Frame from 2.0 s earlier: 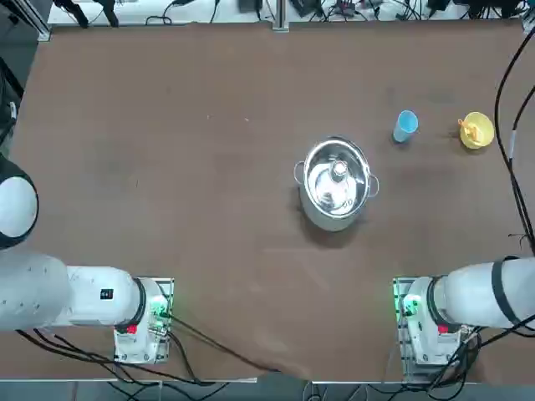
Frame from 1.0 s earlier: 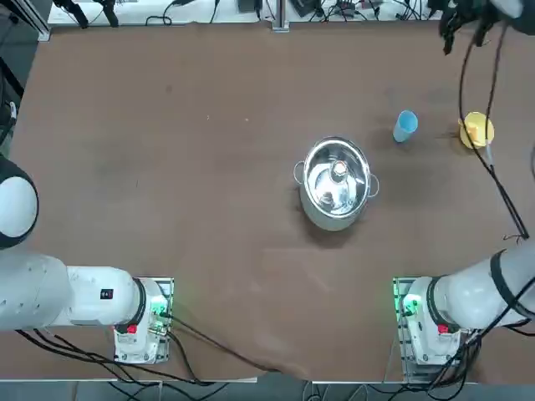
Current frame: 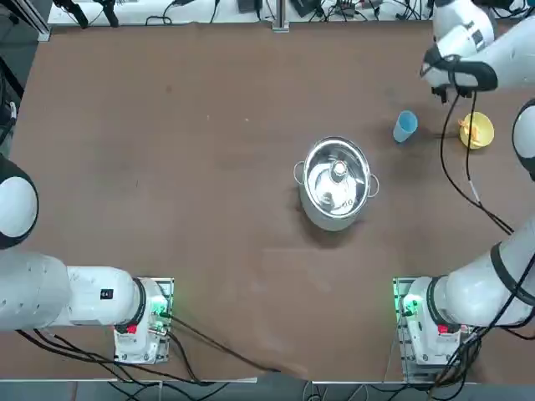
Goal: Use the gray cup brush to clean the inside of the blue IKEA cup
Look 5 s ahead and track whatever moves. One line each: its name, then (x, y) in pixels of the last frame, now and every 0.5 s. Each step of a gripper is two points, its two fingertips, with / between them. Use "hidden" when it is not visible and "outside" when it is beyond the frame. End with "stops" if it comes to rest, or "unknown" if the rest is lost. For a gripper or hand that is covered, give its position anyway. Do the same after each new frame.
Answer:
small orange cup brush: (468, 129) (468, 129) (468, 129) (468, 129) (468, 129) (468, 129) (468, 129) (468, 129) (468, 129) (472, 121) (477, 99)
right gripper: (444, 103)/(470, 97) (446, 119)/(471, 114) (448, 128)/(470, 122) (451, 130)/(471, 124) (453, 129)/(471, 124) (454, 128)/(472, 123) (454, 129)/(471, 124) (456, 129)/(470, 124) (461, 127)/(466, 125) (465, 114)/(470, 113) (473, 89)/(479, 89)

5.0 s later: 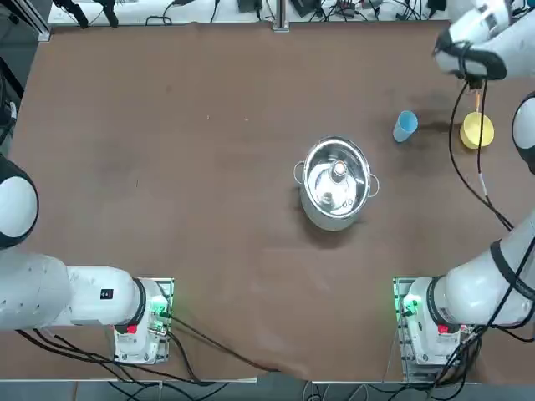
small orange cup brush: (477, 99) (469, 86) (436, 86) (424, 92) (417, 105) (414, 113) (414, 116) (412, 117) (408, 119) (408, 122) (413, 121)
right gripper: (473, 89)/(479, 89) (467, 73)/(474, 73) (439, 69)/(446, 70) (427, 78)/(434, 79) (420, 94)/(426, 95) (417, 103)/(423, 104) (417, 106)/(423, 108) (415, 106)/(421, 108) (410, 108)/(416, 109) (408, 111)/(415, 112) (414, 110)/(421, 111)

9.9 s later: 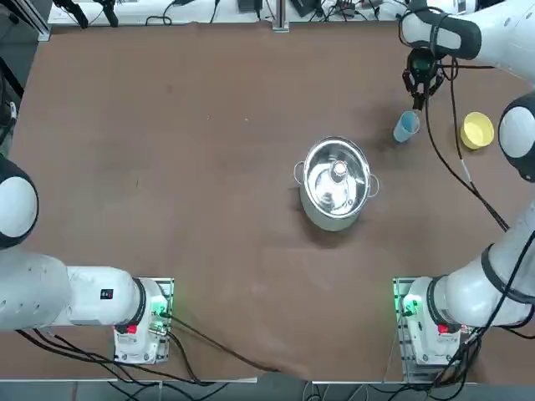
small orange cup brush: (414, 121) (412, 118) (406, 116) (400, 118) (406, 124) (414, 121) (415, 102) (431, 96) (466, 99) (478, 113) (480, 124)
right gripper: (415, 109)/(420, 110) (412, 106)/(419, 106) (405, 102)/(411, 103) (400, 104)/(405, 106) (405, 112)/(412, 114) (414, 109)/(420, 110) (414, 88)/(420, 89) (430, 80)/(436, 80) (464, 84)/(471, 84) (476, 101)/(482, 100) (480, 114)/(487, 114)

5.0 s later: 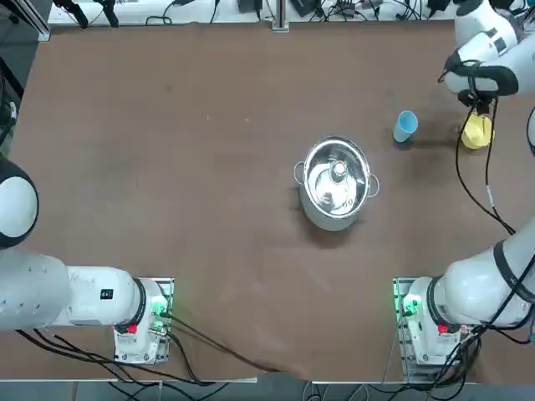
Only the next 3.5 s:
small orange cup brush: (480, 124) (478, 127) (471, 129) stops
right gripper: (480, 114)/(487, 114) (476, 121)/(485, 119) (467, 125)/(488, 120) (458, 120)/(485, 115) (451, 111)/(479, 106) (451, 70)/(479, 68) (461, 32)/(492, 33) (471, 17)/(504, 18)

